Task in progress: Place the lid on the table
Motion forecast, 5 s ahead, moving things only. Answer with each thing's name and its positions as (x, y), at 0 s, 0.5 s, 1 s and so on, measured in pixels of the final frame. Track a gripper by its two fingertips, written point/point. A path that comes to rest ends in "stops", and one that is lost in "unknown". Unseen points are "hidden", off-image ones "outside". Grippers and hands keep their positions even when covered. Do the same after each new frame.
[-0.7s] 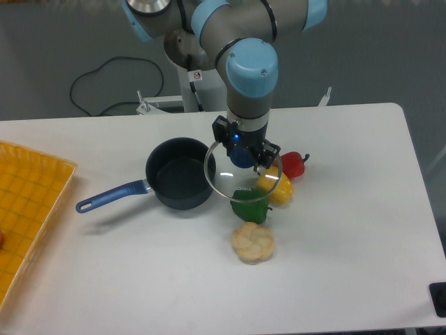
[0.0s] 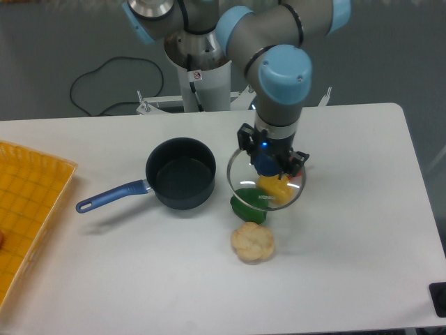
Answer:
glass lid with blue knob: (266, 179) (296, 193) (326, 207) (339, 213) (342, 215) (343, 219) (344, 225) (344, 228) (342, 226) stops
gripper: (275, 175)/(256, 165) (314, 181)/(294, 171) (332, 196)/(313, 186) (351, 210)/(332, 200) (355, 212)/(336, 202) (354, 217)/(335, 207) (354, 221)/(336, 212) (357, 225)/(339, 215) (353, 224)/(335, 215) (354, 225)/(331, 213) (359, 226)/(327, 209)

